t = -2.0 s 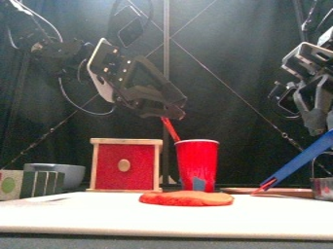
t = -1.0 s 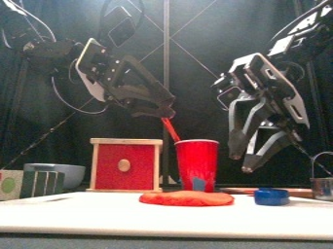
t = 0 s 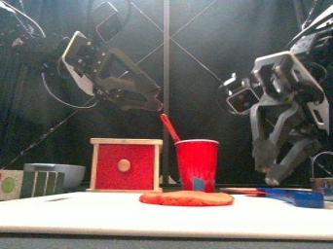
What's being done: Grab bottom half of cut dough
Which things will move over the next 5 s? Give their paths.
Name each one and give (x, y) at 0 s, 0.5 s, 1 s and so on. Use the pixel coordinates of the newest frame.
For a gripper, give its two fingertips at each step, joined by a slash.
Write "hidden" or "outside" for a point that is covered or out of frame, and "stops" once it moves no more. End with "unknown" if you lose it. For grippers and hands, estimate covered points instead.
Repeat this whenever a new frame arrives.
orange dough half: (186, 199) (186, 199) (186, 199) (186, 199) (186, 199) (186, 199) (186, 199) (186, 199) (184, 199) (174, 199) (167, 199)
left gripper: (159, 91)/(161, 108) (151, 68)/(153, 90) (144, 53)/(147, 78) (140, 58)/(144, 83) (139, 57)/(144, 81) (137, 59)/(143, 82) (135, 62)/(142, 83) (132, 64)/(141, 84) (128, 63)/(138, 84) (125, 56)/(138, 78) (125, 55)/(137, 78)
right gripper: (262, 170)/(272, 184) (231, 100)/(233, 103) (240, 82)/(241, 86) (246, 89)/(247, 92) (258, 85)/(263, 107) (243, 109)/(260, 137) (227, 133)/(257, 167) (212, 158)/(253, 197) (193, 164)/(236, 202) (180, 168)/(222, 202) (189, 183)/(215, 202)

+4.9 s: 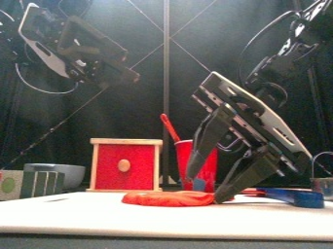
orange dough half: (169, 199) (163, 199) (164, 198) (169, 196) (170, 196) (170, 196) (166, 196) (154, 197) (152, 185) (150, 172) (191, 155)
left gripper: (125, 55)/(137, 78) (124, 57)/(137, 79) (124, 58)/(136, 80) (125, 59)/(136, 82) (126, 60)/(136, 83) (125, 61)/(135, 84) (122, 64)/(133, 86) (120, 65)/(132, 87) (120, 66)/(131, 88) (120, 66)/(131, 89) (121, 68)/(131, 90)
right gripper: (187, 181)/(216, 202) (194, 193)/(210, 202) (195, 170)/(203, 176) (193, 124)/(197, 131) (202, 127)/(216, 145) (194, 166)/(227, 200) (173, 169)/(209, 200) (178, 187)/(199, 200) (175, 165)/(188, 173) (171, 142)/(177, 146) (177, 103)/(180, 108)

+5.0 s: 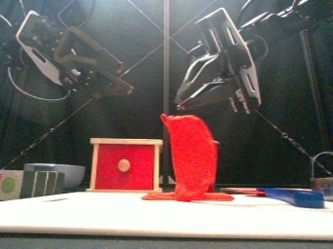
orange dough half: (191, 155) (265, 211) (265, 211) (265, 211) (265, 211) (265, 211) (265, 211) (265, 211) (264, 212) stops
left gripper: (121, 68)/(131, 90) (122, 69)/(131, 91) (123, 69)/(132, 91) (130, 64)/(136, 88) (136, 61)/(140, 86) (132, 67)/(136, 91) (126, 74)/(130, 98) (121, 81)/(125, 103) stops
right gripper: (177, 103)/(180, 108) (208, 113)/(214, 126) (230, 94)/(242, 135) (268, 111)/(271, 150) (321, 121)/(292, 146) (314, 147)/(283, 162) (291, 177)/(268, 185) (271, 202)/(254, 203) (263, 205)/(251, 204) (257, 206)/(250, 204) (254, 206)/(249, 204)

